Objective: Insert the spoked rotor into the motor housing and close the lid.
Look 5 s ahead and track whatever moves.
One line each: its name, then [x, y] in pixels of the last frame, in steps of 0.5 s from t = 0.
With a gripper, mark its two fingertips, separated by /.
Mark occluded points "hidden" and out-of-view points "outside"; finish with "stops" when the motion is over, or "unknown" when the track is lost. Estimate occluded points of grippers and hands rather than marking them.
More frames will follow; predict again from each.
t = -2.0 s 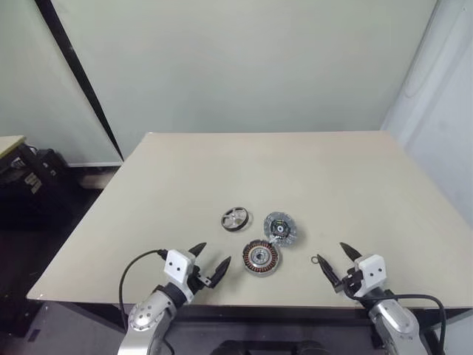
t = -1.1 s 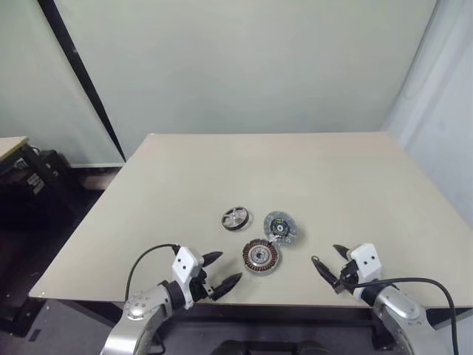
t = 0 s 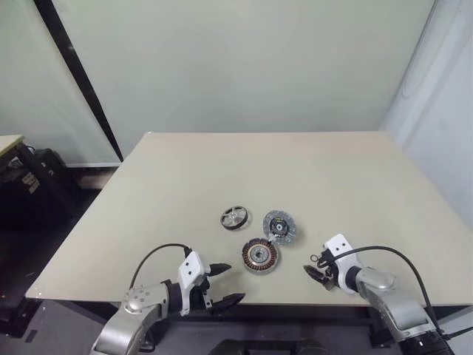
small metal ring: [314, 259] [312, 259] [293, 256] [259, 254] [259, 254] [257, 254] stops
left gripper: [231, 266]/[245, 294] [231, 266]/[245, 294] [222, 260]/[236, 287] [220, 257]/[236, 283] [218, 257]/[234, 283] [216, 257]/[232, 283] stops
right gripper: [303, 266]/[320, 254] [309, 261]/[313, 257] [290, 258]/[294, 254] [258, 256]/[260, 253] [257, 255]/[259, 253] [256, 256]/[258, 253] stops

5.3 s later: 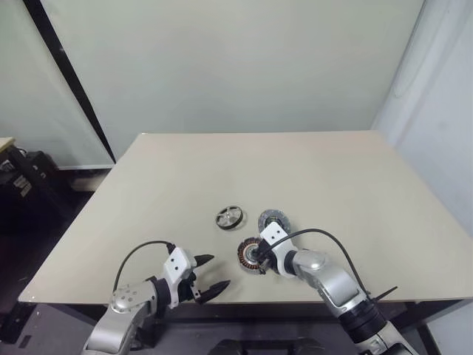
right gripper: [253, 255]/[255, 252] [246, 261]/[258, 247] [242, 262]/[259, 242] [255, 258]/[257, 254] [253, 257]/[255, 253] [252, 256]/[253, 253] [250, 257]/[252, 253] stops

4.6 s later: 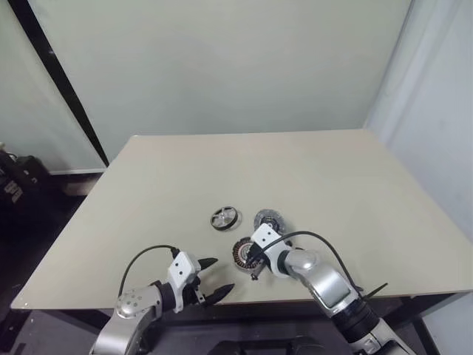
spoked rotor: [225, 218] [225, 218] [225, 218] [226, 218] [225, 217] [222, 212] [235, 221] [247, 241] [249, 246] [251, 248] [251, 251]
left gripper: [218, 260]/[235, 284] [214, 253]/[231, 275] [202, 228]/[220, 227] [219, 217]/[225, 220] [223, 212]/[224, 218] [214, 213]/[215, 218] [223, 222]/[224, 226] [237, 239]/[238, 243] [240, 244]/[240, 248] [241, 243]/[241, 248] [242, 238]/[243, 243]
right gripper: [248, 257]/[250, 253] [247, 254]/[249, 251] [245, 250]/[260, 234] [248, 246]/[264, 231] [250, 246]/[266, 232] [250, 248]/[266, 233] [262, 271]/[280, 249] [267, 276]/[285, 253] [267, 274]/[286, 252] stops

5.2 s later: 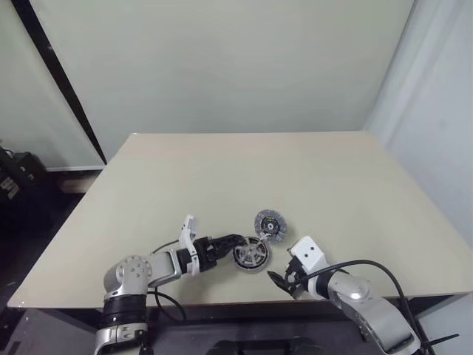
spoked rotor: [251, 252] [250, 252] [249, 253] [249, 253] [248, 253] [248, 253] [249, 253] [248, 253] [249, 253] [244, 260] [240, 264]
motor housing with copper coils: [252, 255] [251, 255] [250, 256] [250, 256] [249, 256] [249, 256] [250, 256] [249, 256] [250, 255] [244, 262] [241, 266]
round grey motor lid: [271, 226] [271, 226] [270, 226] [269, 226] [268, 226] [269, 226] [270, 226] [269, 226] [276, 232] [273, 241] [271, 246]
left gripper: [242, 236]/[245, 240] [226, 225]/[234, 232] [209, 217]/[225, 228] [215, 224]/[218, 227] [219, 231]/[219, 233] [218, 237]/[218, 239] [213, 241]/[213, 243] stops
right gripper: [268, 272]/[287, 250] [263, 264]/[276, 250] [257, 254]/[261, 249] [253, 257]/[256, 253] [252, 263]/[257, 255] [250, 275]/[263, 252] [252, 274]/[259, 249] [250, 271]/[256, 245] [245, 271]/[254, 244] [236, 277]/[247, 250] [225, 284]/[240, 254]

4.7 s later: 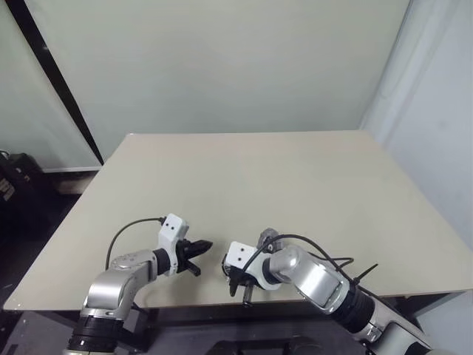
round grey motor lid: [270, 245] [271, 246] [270, 248] [268, 248] [257, 257] [245, 265] [240, 267] stops
left gripper: [213, 243]/[213, 245] [213, 243]/[213, 245] [212, 243]/[212, 246] [211, 244]/[211, 246] [208, 247]/[208, 250] [205, 251]/[205, 253] [205, 264]/[205, 266] [205, 268]/[205, 270] stops
right gripper: [231, 280]/[242, 253] [222, 286]/[238, 255] [258, 260]/[267, 238] [278, 244]/[281, 230] [263, 252]/[270, 233] [248, 261]/[259, 235] [243, 272]/[250, 243] [238, 277]/[245, 248] [234, 275]/[242, 249] stops

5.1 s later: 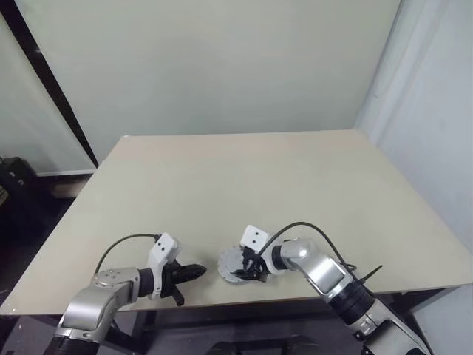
left gripper: [207, 268]/[207, 270] [207, 268]/[207, 270] [208, 267]/[208, 269] [216, 265]/[216, 267] [223, 263]/[223, 265] [224, 261]/[224, 264] [225, 260]/[225, 263] [226, 260]/[226, 263] [225, 260]/[225, 263] [223, 261]/[223, 263] [221, 261]/[221, 264]
right gripper: [231, 273]/[241, 248] [229, 272]/[240, 249] [229, 272]/[239, 250] [231, 272]/[240, 251] [234, 272]/[241, 252] [241, 266]/[246, 252] [248, 260]/[251, 252] [256, 256]/[256, 254] [248, 259]/[250, 257] [249, 261]/[250, 259] [249, 264]/[250, 262]

